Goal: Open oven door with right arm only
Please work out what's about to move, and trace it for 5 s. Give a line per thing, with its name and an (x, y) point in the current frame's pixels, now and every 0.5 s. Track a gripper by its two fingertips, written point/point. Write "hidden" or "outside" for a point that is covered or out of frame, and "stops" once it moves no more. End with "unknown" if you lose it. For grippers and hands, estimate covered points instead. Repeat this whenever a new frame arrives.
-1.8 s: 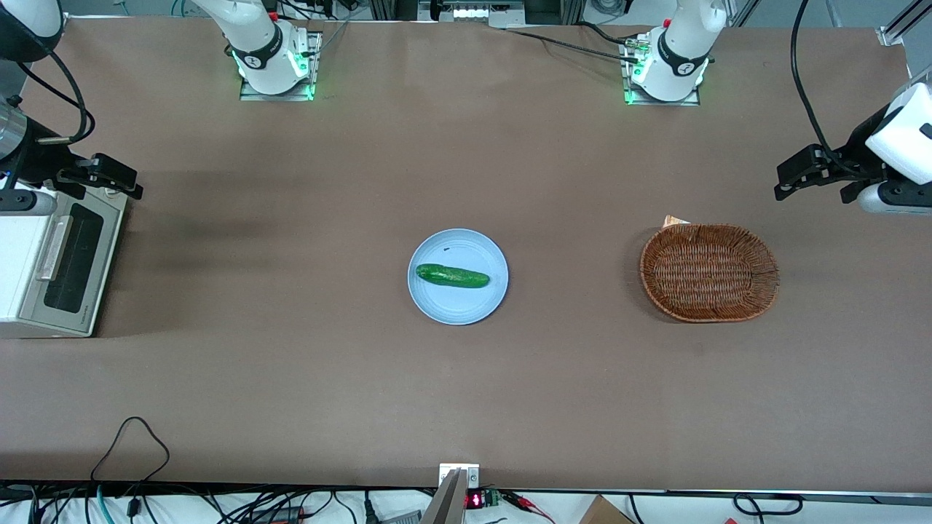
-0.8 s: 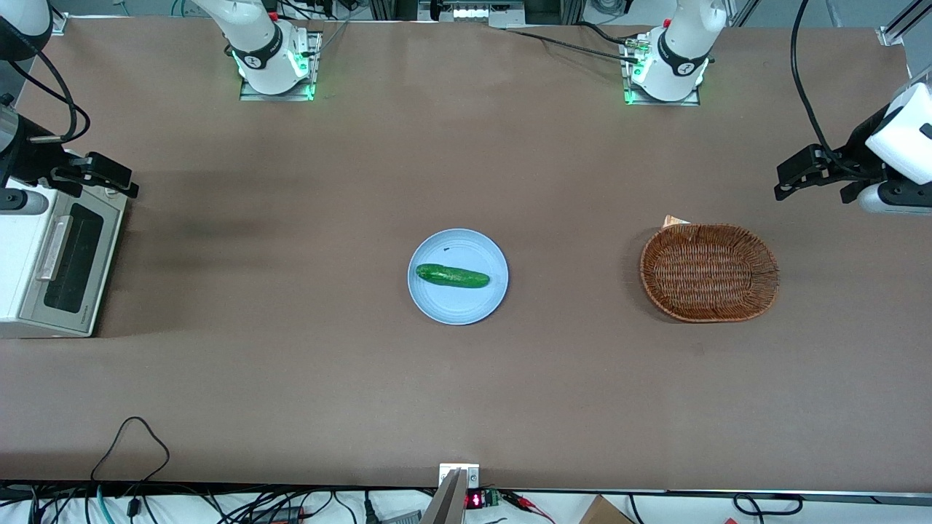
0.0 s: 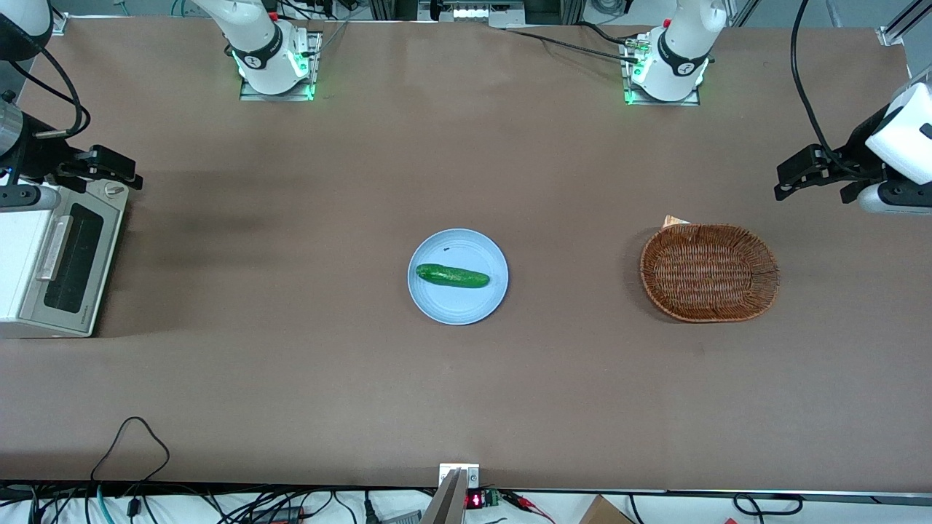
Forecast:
gripper: (88, 188)/(138, 185) (107, 189)/(135, 187) (115, 181)/(115, 180) (95, 155)/(96, 155) (60, 205)/(61, 205) (33, 243)/(34, 243) (42, 254)/(43, 254) (47, 250)/(48, 251) stops

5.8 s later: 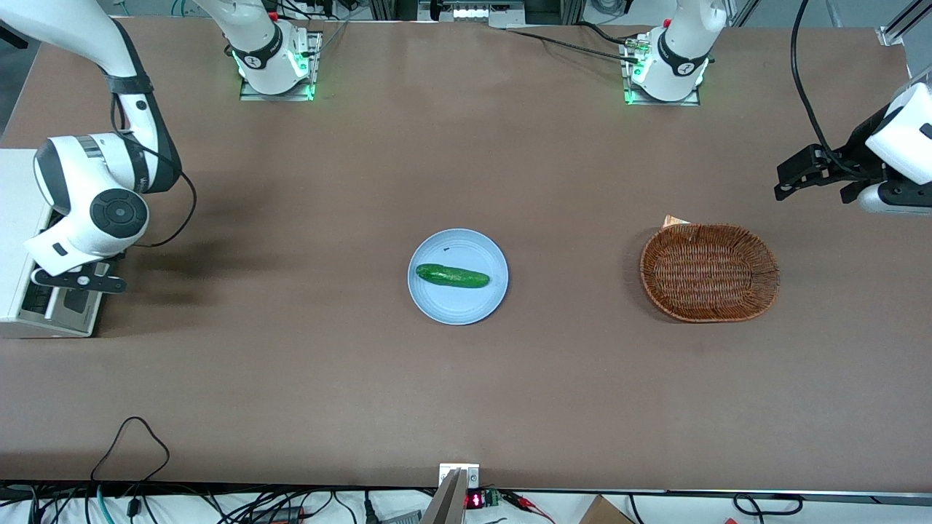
oven door with glass window: (87, 258) (105, 260) (123, 262) (130, 265) (136, 268) stops
gripper: (80, 253)/(80, 253) (113, 259)/(114, 259) (149, 268)/(149, 268) (165, 274)/(166, 274) (175, 279)/(176, 279) (177, 279)/(177, 279) (190, 282)/(190, 282) (198, 276)/(210, 280) (183, 243)/(223, 259) (149, 210)/(195, 220) (109, 192)/(157, 199)

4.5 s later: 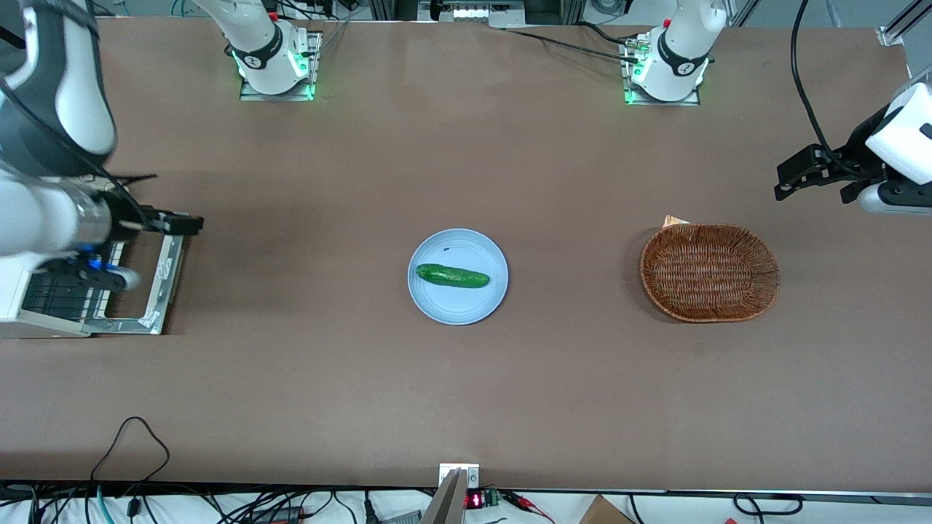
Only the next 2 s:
gripper: (154, 212)/(199, 223) (109, 193)/(157, 199) (108, 194)/(157, 199) (111, 188)/(161, 183) (116, 206)/(168, 198)

